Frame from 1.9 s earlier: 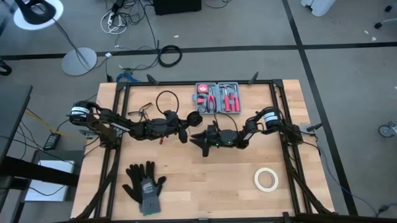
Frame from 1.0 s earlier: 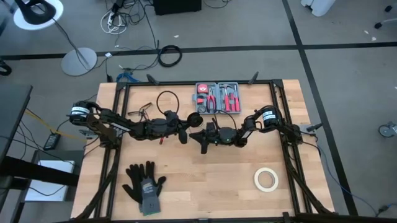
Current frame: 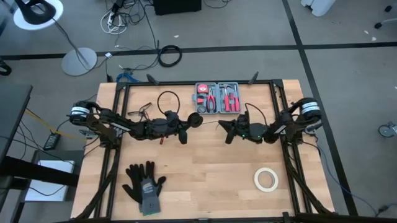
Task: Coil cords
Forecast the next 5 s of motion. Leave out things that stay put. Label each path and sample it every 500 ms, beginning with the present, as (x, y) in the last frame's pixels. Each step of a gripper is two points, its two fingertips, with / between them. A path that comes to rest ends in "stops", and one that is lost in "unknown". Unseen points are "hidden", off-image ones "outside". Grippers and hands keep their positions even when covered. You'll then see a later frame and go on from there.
black spool of cord: (195, 120) (195, 128) (195, 128) (194, 123) stops
robot's left gripper: (193, 123)/(193, 123) (193, 133)/(193, 133) (192, 132)/(192, 132) (192, 124)/(192, 124) (193, 122)/(193, 122) stops
robot's right gripper: (219, 121)/(219, 121) (215, 123)/(215, 123) (199, 123)/(199, 123) (191, 124)/(191, 124) (189, 123)/(189, 123) (189, 126)/(189, 124) (190, 129)/(190, 127) (201, 137)/(201, 137) (201, 135)/(202, 133) (187, 141)/(187, 139) (189, 141)/(189, 139)

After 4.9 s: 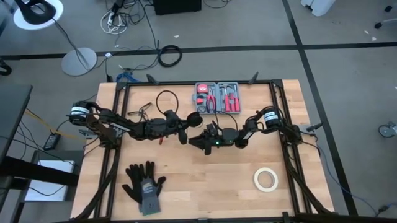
robot's right gripper: (189, 142)/(189, 139) (188, 140)/(188, 137) (185, 135)/(185, 133) (185, 138)/(185, 137) (187, 136)/(188, 135) (188, 133)/(188, 131) (188, 131)/(189, 130) (188, 131)/(188, 130) (202, 131)/(202, 131) (215, 115)/(215, 115) (196, 111)/(196, 111)

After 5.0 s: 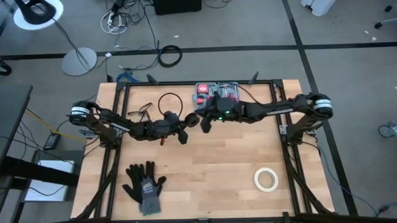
black spool of cord: (192, 120) (190, 121) (192, 124) (195, 128) (195, 129) (195, 129) (198, 133) (201, 136) stops
robot's left gripper: (190, 122)/(190, 122) (190, 121)/(190, 121) (192, 124)/(192, 124) (195, 129)/(195, 129) (195, 131)/(195, 131) (194, 130)/(194, 130) (195, 135)/(195, 135) (199, 138)/(199, 138) stops
robot's right gripper: (196, 111)/(196, 111) (181, 122)/(181, 122) (183, 127)/(184, 125) (189, 130)/(189, 127) (190, 131)/(190, 129) (190, 130)/(190, 128) (193, 132)/(193, 130) (197, 135)/(198, 132) stops

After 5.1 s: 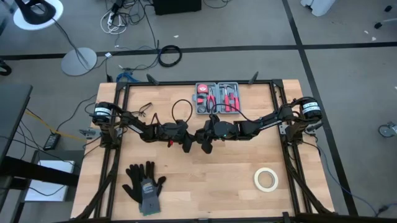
robot's right gripper: (196, 134)/(197, 132) (195, 133)/(196, 131) (196, 135)/(198, 131) (208, 134)/(209, 130) (213, 137)/(214, 133) (209, 138)/(211, 135) (208, 139)/(209, 136) (208, 139)/(209, 135) (207, 138)/(208, 134) stops

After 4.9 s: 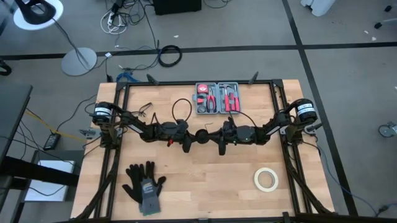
black spool of cord: (202, 136) (202, 136) (202, 137) (203, 136) (205, 135) (207, 134) (214, 137) (212, 145) stops
robot's left gripper: (200, 139)/(200, 139) (200, 137)/(200, 138) (199, 136)/(201, 138) (200, 137)/(201, 139) (200, 138)/(201, 140) (199, 139)/(199, 141) (195, 137)/(196, 139) (195, 135)/(196, 138) (195, 130)/(195, 132) (186, 125)/(187, 126) (185, 130)/(185, 132)
robot's right gripper: (207, 136)/(207, 135) (207, 135)/(207, 135) (207, 136)/(207, 136) (207, 136)/(207, 136) (207, 137)/(207, 137) (210, 134)/(210, 134) (217, 136)/(217, 136) (217, 136)/(218, 134) (226, 131)/(228, 128) (229, 133)/(231, 130) (233, 137)/(235, 134)

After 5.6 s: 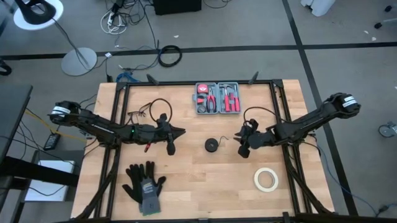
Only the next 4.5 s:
robot's left gripper: (185, 129)/(186, 131) (185, 130)/(186, 131) (187, 130)/(187, 132) (187, 130)/(187, 132) (189, 131)/(189, 138) (188, 121)/(190, 131) (187, 121)/(190, 131) (188, 123)/(190, 135) (188, 121)/(190, 132) (187, 118)/(190, 132)

